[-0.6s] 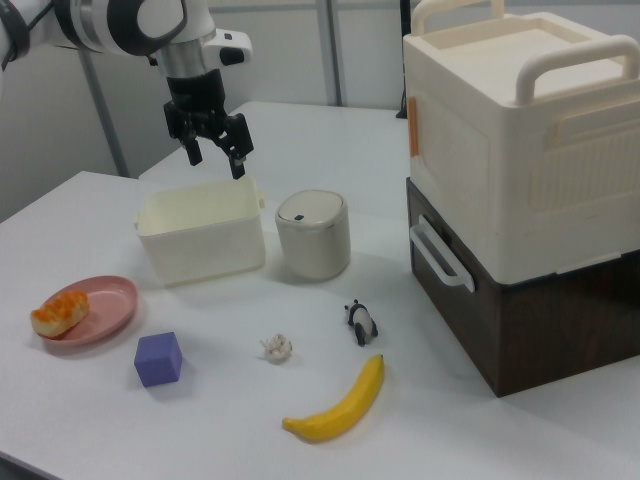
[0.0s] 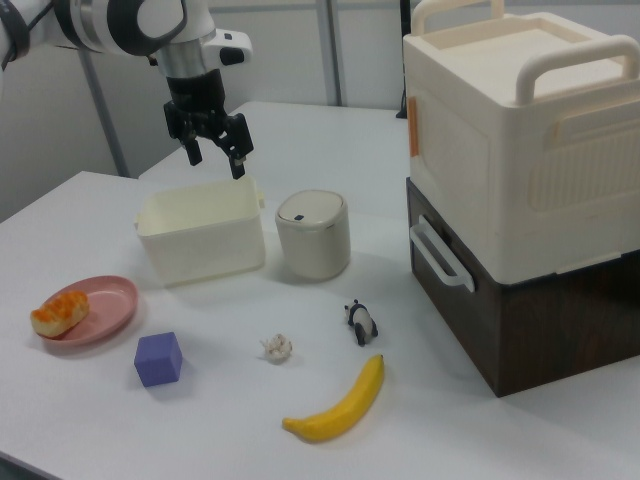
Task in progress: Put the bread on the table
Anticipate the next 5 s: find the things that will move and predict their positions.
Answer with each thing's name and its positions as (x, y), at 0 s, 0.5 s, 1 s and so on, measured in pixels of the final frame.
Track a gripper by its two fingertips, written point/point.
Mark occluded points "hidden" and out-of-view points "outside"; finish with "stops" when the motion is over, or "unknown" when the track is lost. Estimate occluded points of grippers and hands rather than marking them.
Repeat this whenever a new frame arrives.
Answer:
black robot gripper: (196, 163)/(238, 177) (197, 163)/(239, 177) (187, 165)/(232, 178) (166, 170)/(214, 181) (145, 175)/(195, 184) (114, 200)/(162, 209) (77, 236)/(120, 245) (40, 271)/(79, 281) (37, 286)/(69, 296) (39, 297)/(64, 307) (42, 308)/(58, 318)

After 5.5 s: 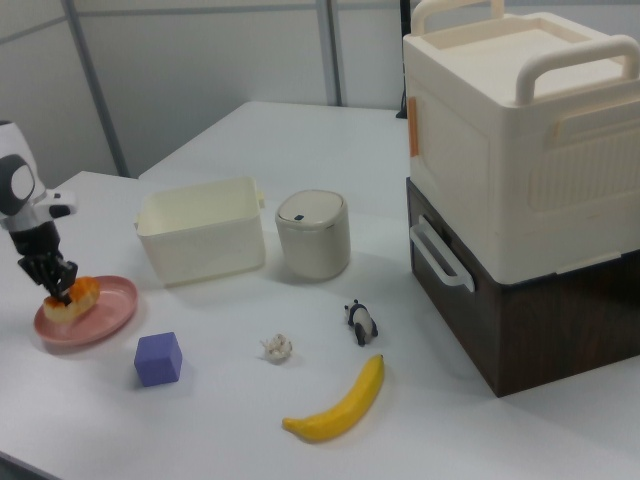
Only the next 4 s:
orange-topped bread roll: (71, 300) (109, 251) (176, 270) (230, 289) (229, 309) stops
black robot gripper: (56, 296)/(68, 304) (95, 247)/(107, 255) (163, 264)/(175, 272) (218, 276)/(234, 285) (225, 273)/(259, 278) (212, 225)/(251, 233) (199, 176)/(241, 186) (196, 166)/(239, 177) (196, 167)/(238, 178)

